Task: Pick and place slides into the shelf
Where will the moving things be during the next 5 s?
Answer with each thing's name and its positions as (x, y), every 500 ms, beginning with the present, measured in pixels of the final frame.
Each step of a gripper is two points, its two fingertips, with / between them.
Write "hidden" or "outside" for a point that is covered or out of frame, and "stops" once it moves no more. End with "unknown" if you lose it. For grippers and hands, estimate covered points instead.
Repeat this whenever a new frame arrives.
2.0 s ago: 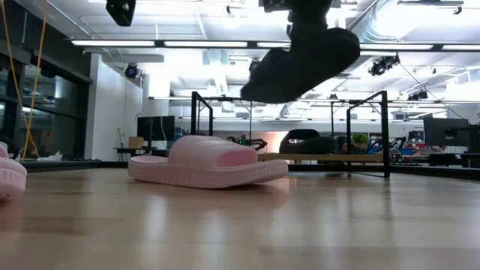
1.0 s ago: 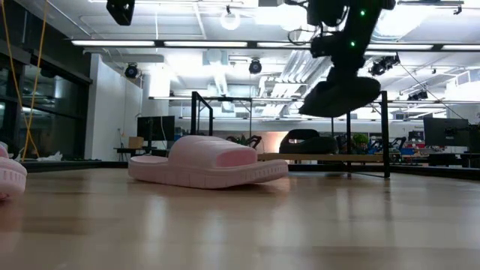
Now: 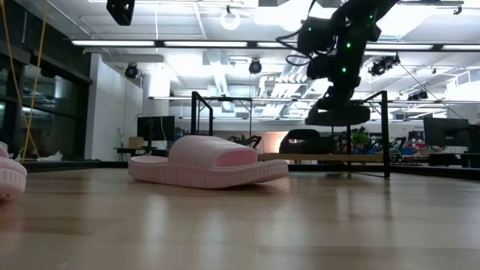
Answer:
black slide sandal: (337, 113) (343, 115) (345, 117) (345, 120) (355, 136) (359, 142) stops
wooden shelf with black metal frame: (290, 143) (290, 143) (290, 143) (290, 143) (297, 143) stops
robot's right gripper: (337, 105)/(337, 105) (341, 108)/(341, 108) (344, 110)/(344, 110) (345, 113)/(345, 113) (352, 129)/(352, 129) (356, 135)/(356, 135) (356, 138)/(357, 135) (357, 142)/(358, 137) (354, 138)/(356, 134) (356, 139)/(357, 135) (351, 130)/(353, 127)

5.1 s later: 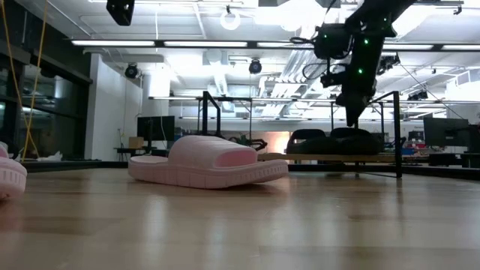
black slide sandal: (356, 142) (356, 142) (356, 142) (356, 142) (356, 142) (357, 142) (361, 142) (364, 142) stops
robot's right gripper: (348, 126)/(350, 123) (317, 120)/(318, 120) (298, 120)/(299, 120) (289, 129)/(289, 129) (287, 136)/(288, 136) (296, 143)/(297, 143) (303, 140)/(304, 139) (281, 119)/(282, 119) (294, 139)/(295, 138) (305, 143)/(305, 142) (311, 144)/(311, 143)

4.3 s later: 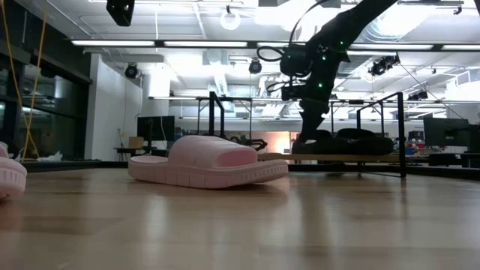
robot's left gripper: outside outside outside outside (161, 8)/outside (158, 13)/(155, 1) (151, 19)/(148, 7) stops
robot's right gripper: (302, 142)/(302, 141) (312, 144)/(313, 143) (301, 142)/(301, 141) (278, 133)/(279, 133) (271, 129)/(271, 130) (256, 114)/(255, 117) (249, 100)/(247, 102) (255, 89)/(252, 89) (256, 115)/(253, 112) (249, 121)/(247, 117) (250, 139)/(247, 133)

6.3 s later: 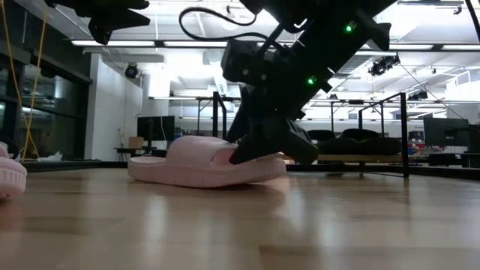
pink slide sandal: (206, 164) (206, 162) (206, 162) (206, 164) (206, 164) (207, 164) (209, 157) (217, 142) (235, 115) (258, 101) (279, 98)
robot's right gripper: (231, 161)/(228, 142) (228, 161)/(228, 142) (228, 162)/(227, 143) (226, 160)/(226, 149) (225, 159)/(225, 159) (223, 164)/(223, 164) (225, 151)/(225, 151) (232, 125)/(232, 125) (254, 97)/(254, 97) (273, 85)/(273, 85) (294, 78)/(294, 78)

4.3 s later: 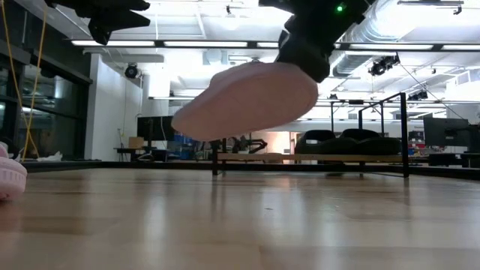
pink slide sandal: (247, 101) (275, 100) (285, 95) (284, 102) (282, 110) (279, 118) (272, 122) (265, 127) (262, 132) (253, 133) (248, 134)
robot's right gripper: (263, 85)/(263, 85) (289, 85)/(289, 85) (297, 78)/(297, 78) (295, 86)/(295, 86) (290, 98)/(290, 97) (284, 105)/(284, 105) (281, 109)/(281, 109) (273, 108)/(273, 108) (268, 117)/(268, 117) (259, 117)/(259, 117) (253, 119)/(253, 119)

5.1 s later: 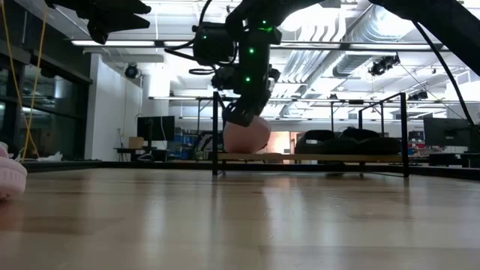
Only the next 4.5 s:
robot's left gripper: (149, 24)/(149, 13) (149, 24)/(149, 13) (149, 24)/(149, 13) (149, 24)/(149, 13) (149, 24)/(149, 13) (144, 36)/(143, 28) (127, 38)/(120, 24) (100, 59)/(89, 42) (82, 75)/(67, 56) (97, 70)/(85, 53)
robot's right gripper: (252, 121)/(252, 121) (243, 128)/(243, 128) (240, 132)/(244, 127) (239, 136)/(244, 129) (237, 130)/(242, 125) (232, 129)/(235, 128) (225, 122)/(228, 124) (209, 100)/(211, 103) (204, 87)/(207, 88) (155, 53)/(162, 58)

